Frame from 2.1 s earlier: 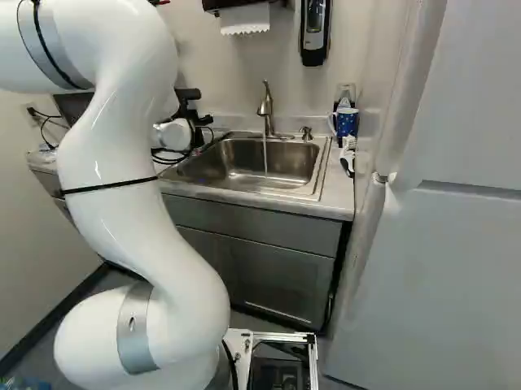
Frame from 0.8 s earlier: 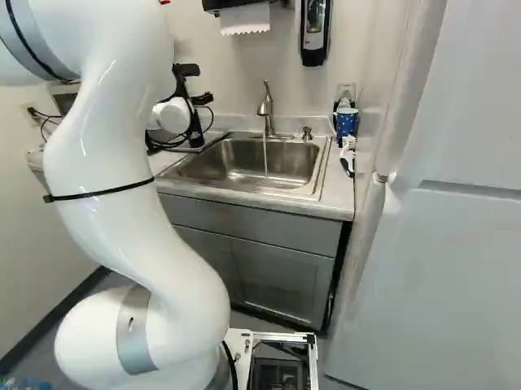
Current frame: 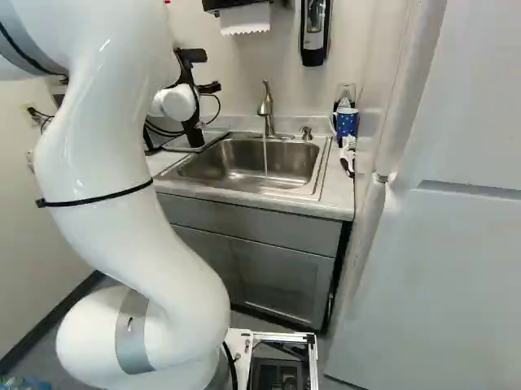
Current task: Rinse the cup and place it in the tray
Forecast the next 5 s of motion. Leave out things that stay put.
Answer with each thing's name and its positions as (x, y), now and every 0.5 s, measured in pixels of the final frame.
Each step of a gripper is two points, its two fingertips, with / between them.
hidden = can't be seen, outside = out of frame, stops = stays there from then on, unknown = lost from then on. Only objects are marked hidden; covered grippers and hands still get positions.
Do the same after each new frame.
black gripper with orange fingertips: (186, 91)/(220, 86) (191, 86)/(225, 83) (197, 81)/(230, 78) (202, 76)/(235, 73) (207, 68)/(240, 66) (213, 60)/(246, 59) (221, 61)/(254, 60) (229, 64)/(263, 64) (233, 68)/(269, 69) (233, 73)/(270, 74) (232, 76)/(269, 78)

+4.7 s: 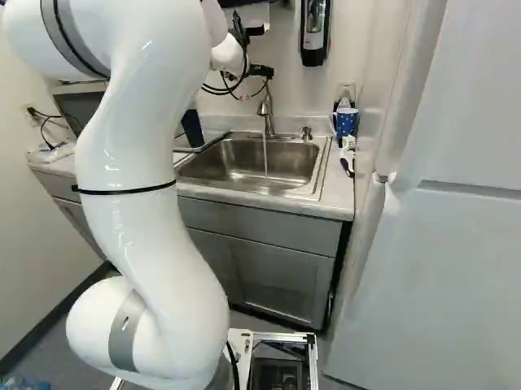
black gripper with orange fingertips: (233, 75)/(269, 76) (232, 77)/(269, 80) (231, 79)/(268, 82) (230, 81)/(268, 85) (229, 77)/(267, 80) (227, 67)/(266, 70) (227, 64)/(264, 66) (227, 65)/(263, 67) (228, 69)/(263, 72) (229, 75)/(264, 77) (228, 80)/(264, 80)

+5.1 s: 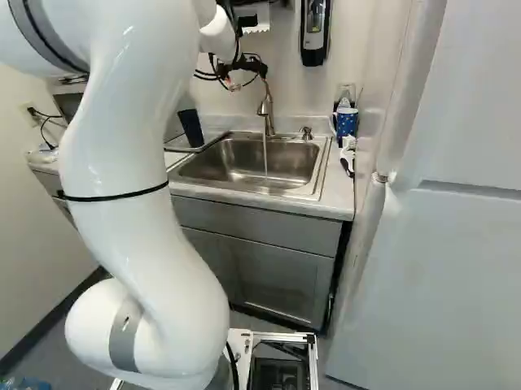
black gripper with orange fingertips: (228, 80)/(264, 80) (227, 83)/(263, 82) (229, 84)/(266, 84) (230, 88)/(268, 88) (231, 102)/(270, 103) (231, 115)/(271, 117) (231, 122)/(272, 125) (230, 104)/(271, 105) (229, 85)/(269, 86) (227, 69)/(267, 68) (224, 59)/(263, 59)

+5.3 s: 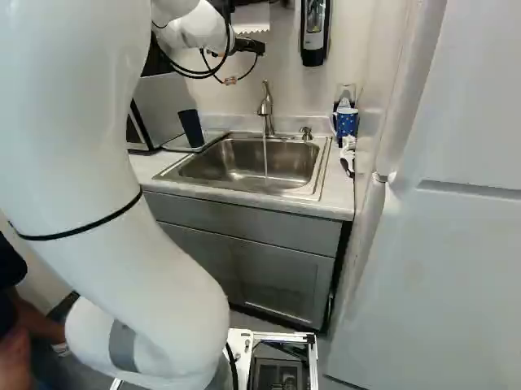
black gripper with orange fingertips: (221, 54)/(260, 54) (221, 53)/(258, 53) (223, 54)/(260, 55) (227, 58)/(263, 60) (229, 61)/(266, 64) (231, 64)/(267, 67) (232, 69)/(268, 71) (233, 74)/(268, 76) (234, 79)/(267, 79) (234, 82)/(266, 82) (233, 85)/(265, 84)

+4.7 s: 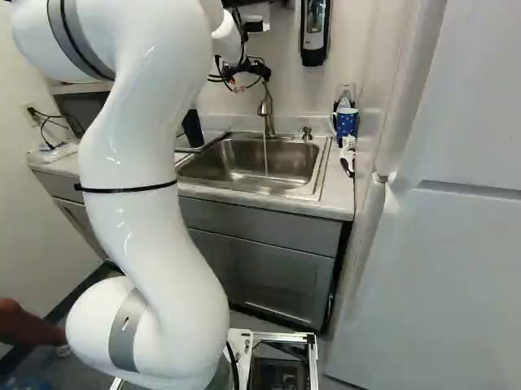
black gripper with orange fingertips: (234, 84)/(265, 83) (233, 86)/(265, 85) (231, 88)/(265, 87) (236, 88)/(272, 87) (243, 91)/(280, 90) (241, 97)/(282, 98) (238, 114)/(278, 117) (234, 127)/(275, 129) stops

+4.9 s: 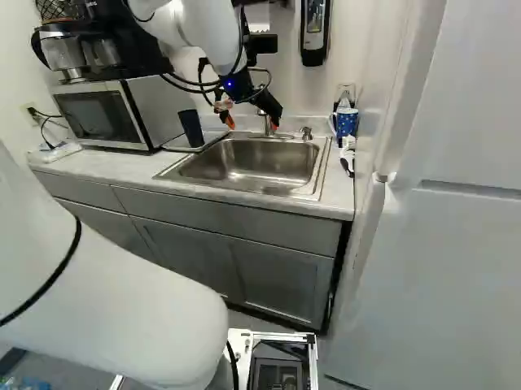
metal faucet lever: (265, 91) (266, 90) (271, 89) (275, 88) (279, 85) stops
black gripper with orange fingertips: (233, 129)/(274, 131) (233, 129)/(274, 131) (233, 129)/(274, 131) (233, 129)/(274, 131) (233, 129)/(274, 131) (233, 129)/(274, 131) (233, 129)/(274, 131) (233, 131)/(275, 133) (233, 135)/(275, 138) (233, 141)/(275, 145) (233, 151)/(271, 154)

